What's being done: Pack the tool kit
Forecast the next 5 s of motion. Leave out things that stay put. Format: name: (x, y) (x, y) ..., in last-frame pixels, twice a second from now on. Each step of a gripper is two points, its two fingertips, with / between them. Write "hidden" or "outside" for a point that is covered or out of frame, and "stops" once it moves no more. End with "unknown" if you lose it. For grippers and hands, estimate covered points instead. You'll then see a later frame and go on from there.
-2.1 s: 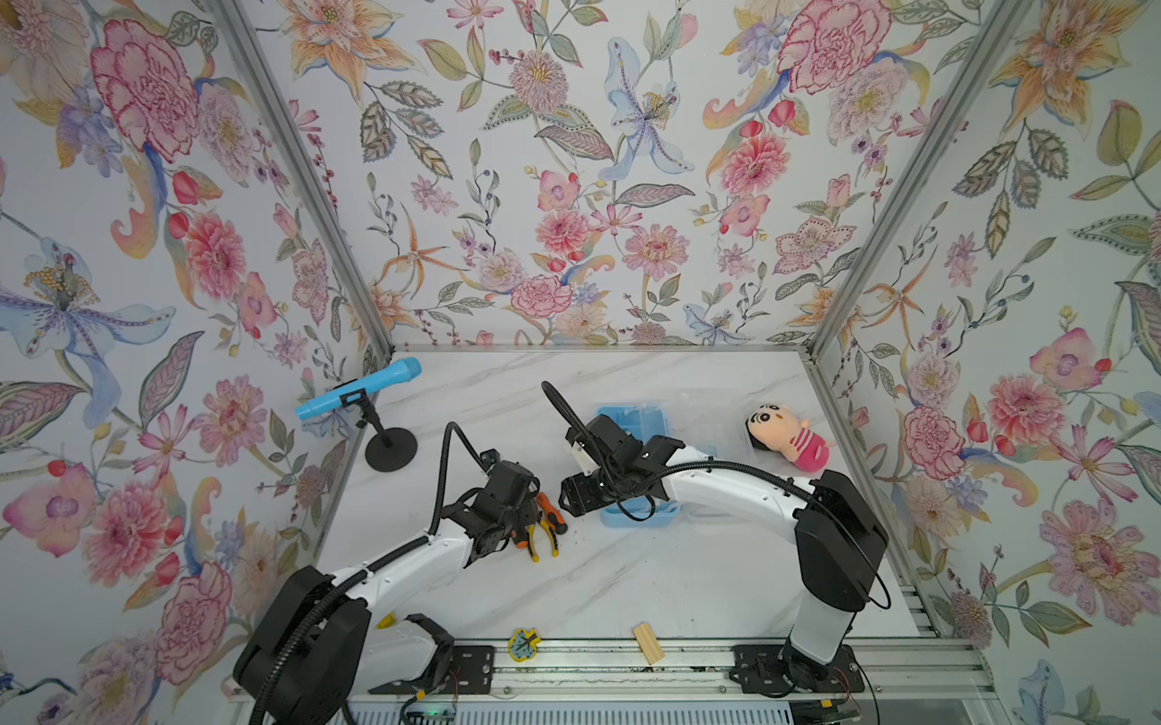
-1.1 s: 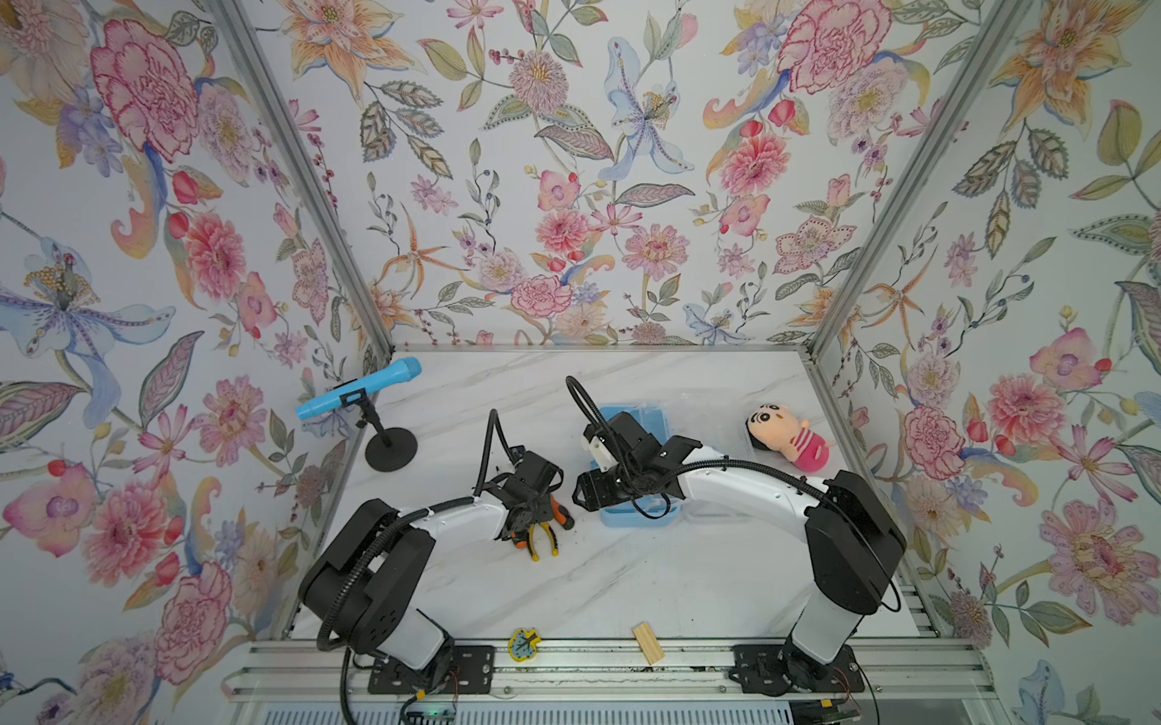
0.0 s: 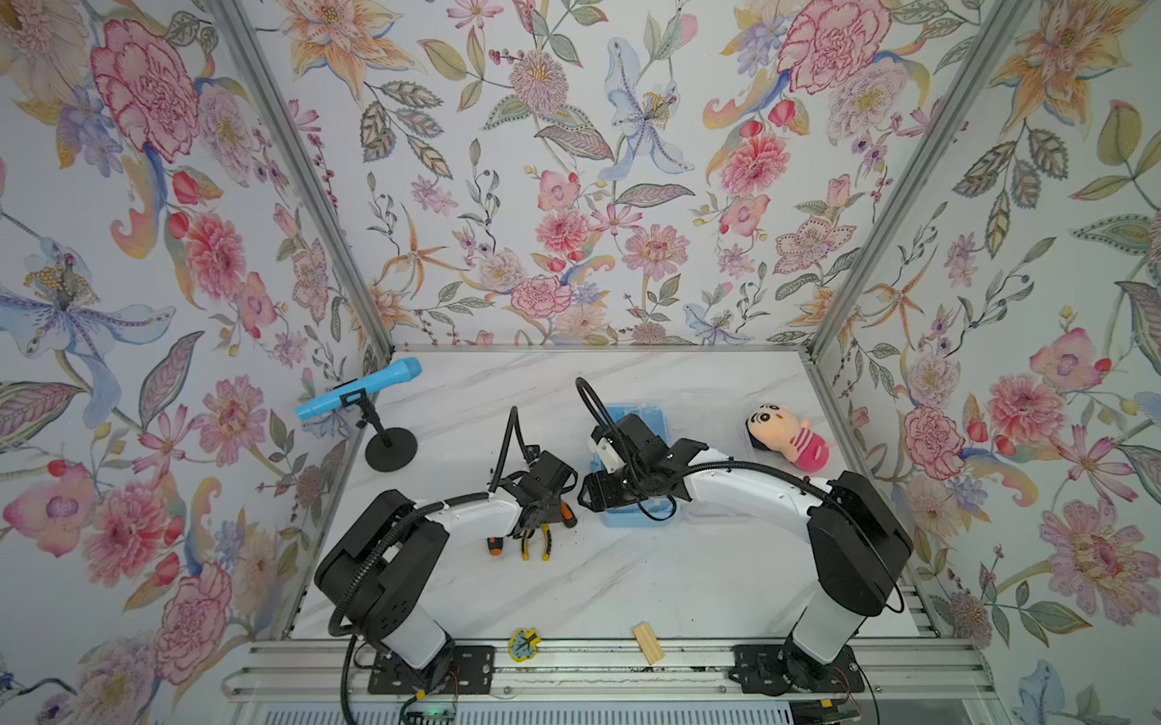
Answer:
yellow-handled pliers: (537, 527) (553, 491) (614, 457) (661, 454) (666, 459) (666, 459) hidden hidden (666, 459) stops
orange-handled screwdriver: (553, 495) (553, 495) (553, 495) (553, 495) (553, 495) (553, 495) (553, 495) (553, 495) (553, 495) (553, 494) (565, 470)
robot's left gripper: (535, 506)/(544, 506) (535, 492)/(545, 491) (619, 415)/(629, 415) (670, 424)/(680, 424) (663, 436)/(680, 436) (600, 414)/(624, 414) (495, 503)/(525, 496) (482, 518)/(511, 509) stops
robot's right gripper: (580, 498)/(603, 492) (582, 492)/(605, 488) (647, 434)/(670, 437) (681, 445)/(705, 452) (680, 449)/(705, 456) (642, 444)/(668, 443) (565, 491)/(592, 478) (553, 502)/(577, 489) (550, 510)/(571, 497) (558, 511)/(573, 501) (555, 502)/(566, 496)

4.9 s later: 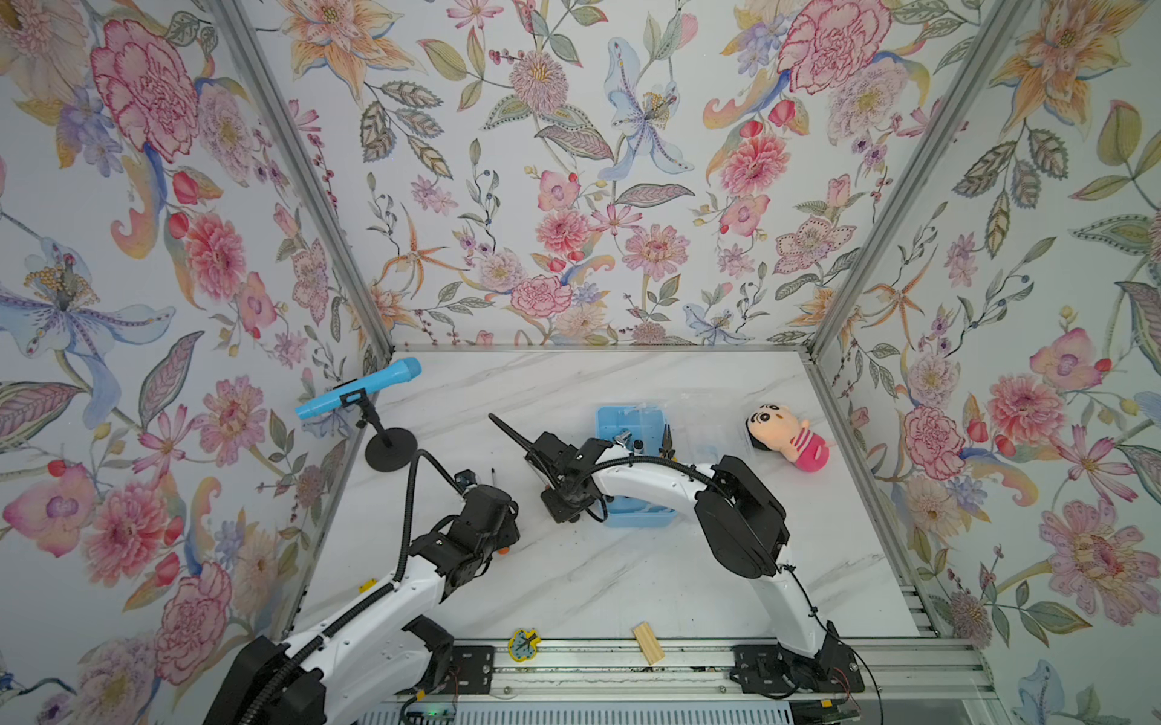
orange-handled screwdriver: (551, 491) (617, 386) hidden hidden hidden (737, 451) stops
black-handled screwdriver with orange cap: (499, 517) (499, 517) (499, 517) (499, 517) (499, 517) (499, 517) (499, 517) (499, 517) (519, 499) (593, 433) (658, 405)
robot's left gripper: (484, 526)/(510, 516) (490, 518)/(516, 508) (494, 510)/(520, 502) (495, 511)/(521, 503) (494, 510)/(520, 502) (489, 514)/(516, 507) (489, 523)/(512, 517) (492, 521)/(508, 517) (501, 506)/(510, 504) (592, 412)/(602, 410) (662, 410)/(671, 408)
robot's right gripper: (558, 508)/(569, 501) (616, 413)/(629, 409) (718, 457)/(733, 456) (734, 463)/(748, 463) (733, 463)/(749, 463) (726, 457)/(750, 457) (715, 445)/(737, 446) (710, 443)/(730, 444) (706, 442)/(726, 443) (726, 423)/(745, 426) (743, 418)/(763, 423)

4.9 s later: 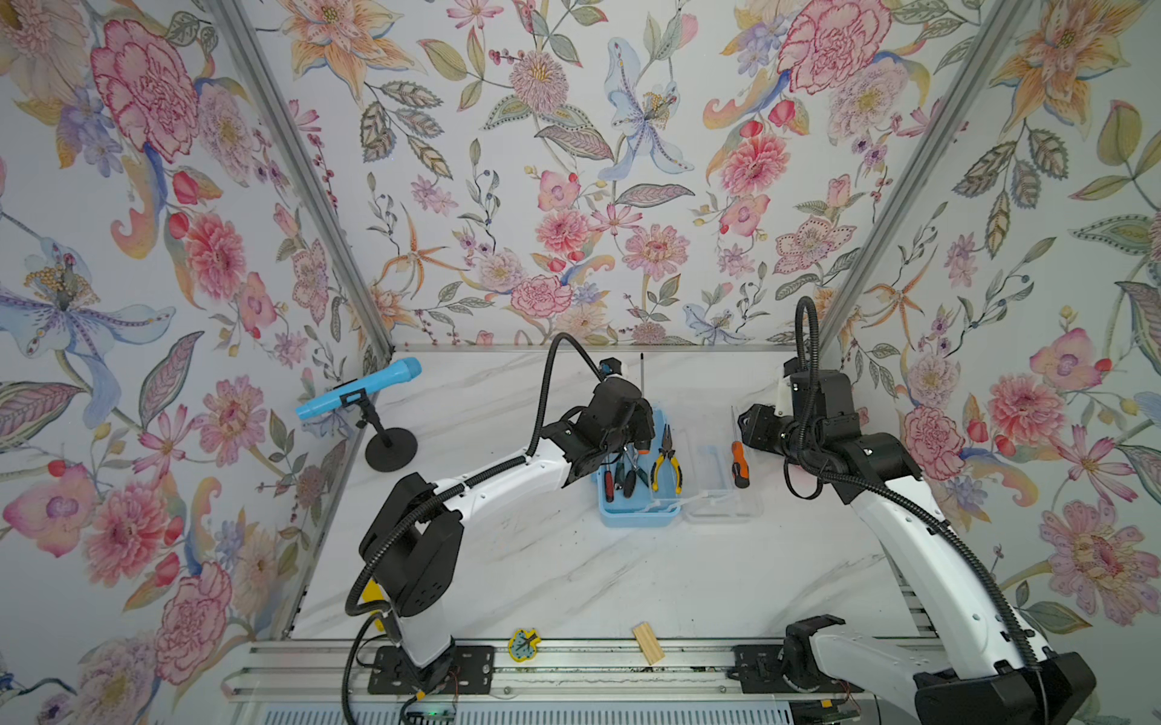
black-handled screwdriver with orange cap: (644, 406) (691, 407) (705, 424) (709, 443) (713, 451) stops
robot's left gripper: (642, 412)/(651, 410) (691, 411)/(700, 409) (708, 431)/(717, 428) (709, 448)/(718, 445) (702, 447)/(719, 442) (643, 409)/(677, 408) (527, 419)/(574, 417) (486, 421)/(536, 417) (505, 424)/(548, 418) (553, 403)/(593, 402) (573, 419)/(608, 421)
robot's right gripper: (740, 419)/(760, 423) (748, 423)/(767, 428) (749, 428)/(768, 433) (749, 430)/(769, 436) (747, 430)/(769, 436) (725, 422)/(746, 427) (656, 437)/(697, 437) (638, 435)/(683, 430) (722, 414)/(760, 426) (783, 476)/(802, 495) (767, 509)/(781, 525)

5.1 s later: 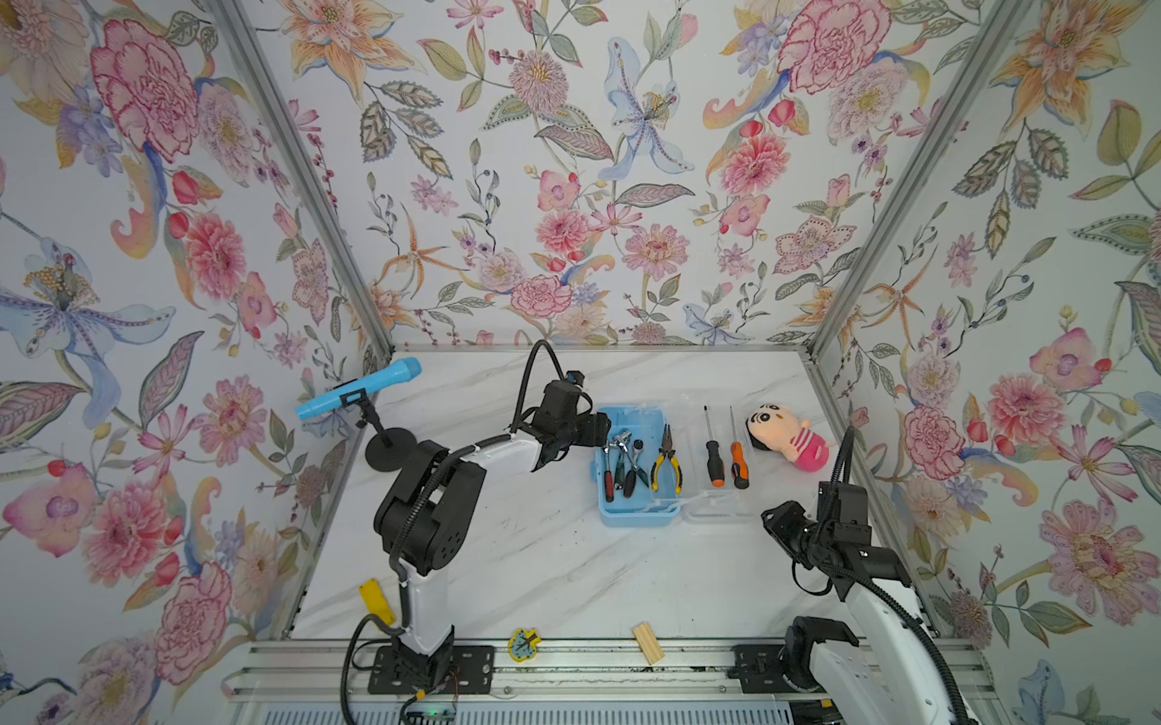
yellow-handled pliers: (666, 459) (666, 459) (666, 459) (653, 449) (645, 448) (624, 452) (598, 464) hidden hidden hidden hidden
orange-handled screwdriver: (738, 451) (738, 451) (738, 451) (724, 446) (709, 436) (678, 432) (643, 435) hidden hidden hidden (640, 471)
black-handled screwdriver with orange cap: (713, 451) (713, 451) (713, 451) (693, 442) (677, 434) (648, 432) (616, 442) (613, 471) stops
blue toolbox with clear lid: (675, 464) (675, 464) (675, 464) (662, 453) (656, 450) (636, 451) (611, 459) (619, 478) (625, 480) stops
robot's left gripper: (580, 422)/(610, 424) (586, 427)/(605, 429) (587, 426)/(603, 427) (591, 425)/(594, 425) (590, 427)/(593, 427) (584, 429)/(588, 429) (569, 442)/(572, 441) (581, 454)/(585, 453) (555, 446)/(587, 435) (528, 448)/(568, 438) (552, 513)/(590, 515)
robot's right gripper: (765, 511)/(778, 525) (761, 497)/(769, 506) (755, 494)/(761, 499) (747, 490)/(749, 491) (748, 475)/(750, 475) (718, 445)/(721, 445) (654, 436)/(657, 435) (604, 450)/(626, 441) (610, 440)/(632, 435) stops

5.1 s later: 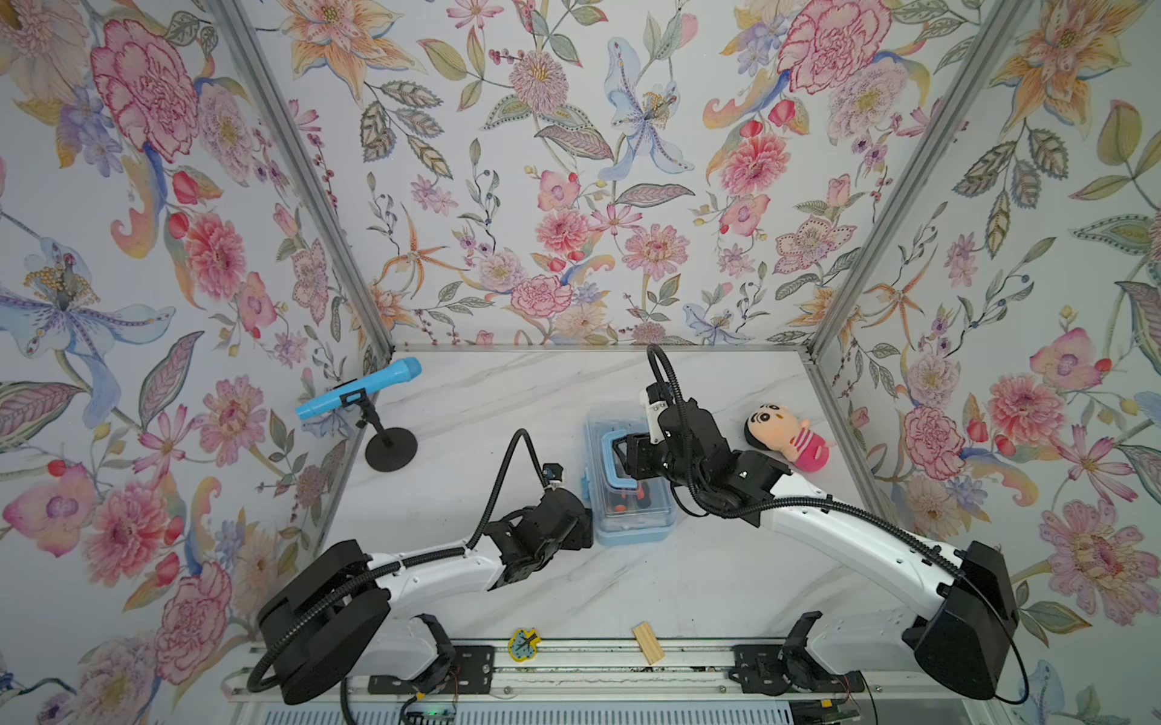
robot's left gripper: (553, 515)/(592, 517) (561, 504)/(602, 505) (552, 522)/(595, 533) (563, 512)/(604, 526) (566, 502)/(607, 514) (563, 491)/(604, 501) (558, 487)/(598, 496) (556, 480)/(598, 489) stops
robot's right gripper: (615, 442)/(635, 440) (626, 451)/(644, 449) (634, 462)/(651, 461) (639, 457)/(655, 456) (641, 455)/(656, 455) (641, 455)/(655, 455) (641, 455)/(655, 455) (639, 457)/(653, 456) stops

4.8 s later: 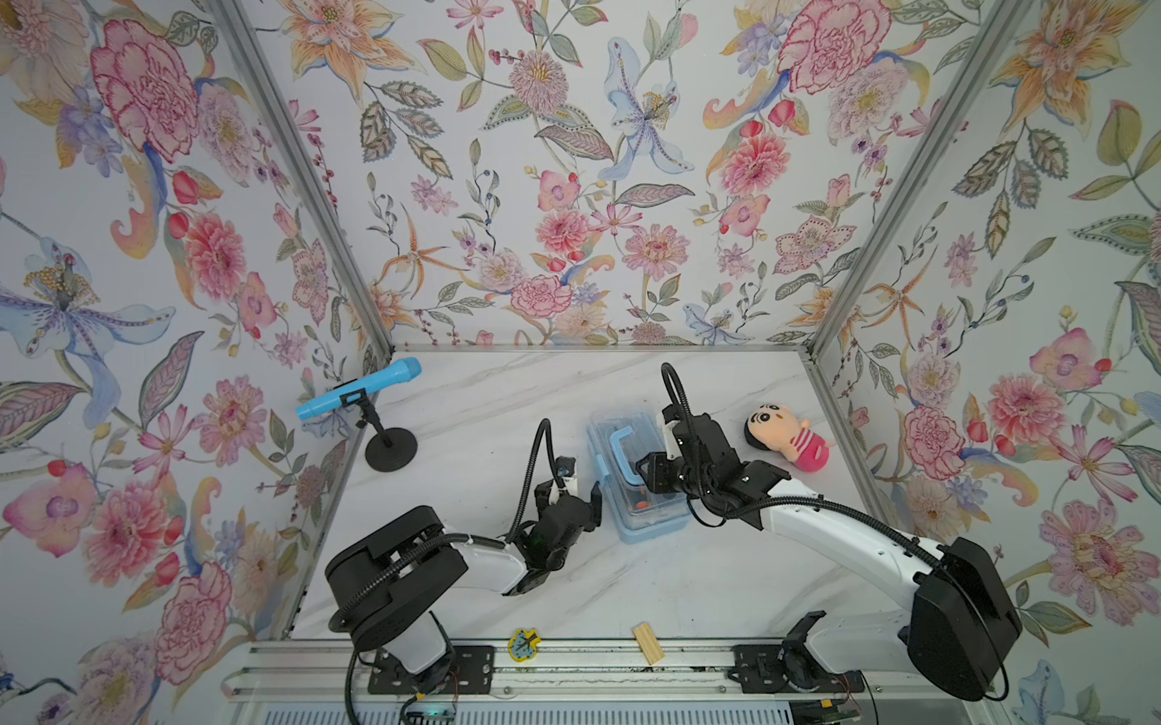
robot's left gripper: (560, 479)/(597, 484) (562, 473)/(598, 476) (565, 470)/(600, 473) (573, 469)/(604, 472) (584, 475)/(605, 477) (577, 469)/(598, 470) (585, 477)/(605, 478) (583, 475)/(599, 474) (590, 475)/(604, 474) (588, 481)/(600, 480) (579, 478)/(590, 476)
robot's right gripper: (637, 464)/(649, 463) (635, 465)/(647, 464) (634, 465)/(646, 464) (632, 465)/(644, 465) (633, 467)/(643, 467) (674, 447)/(688, 450) (668, 450)/(681, 454) (675, 460)/(687, 465) (698, 464)/(710, 472) (687, 475)/(698, 483) (676, 482)/(686, 489)

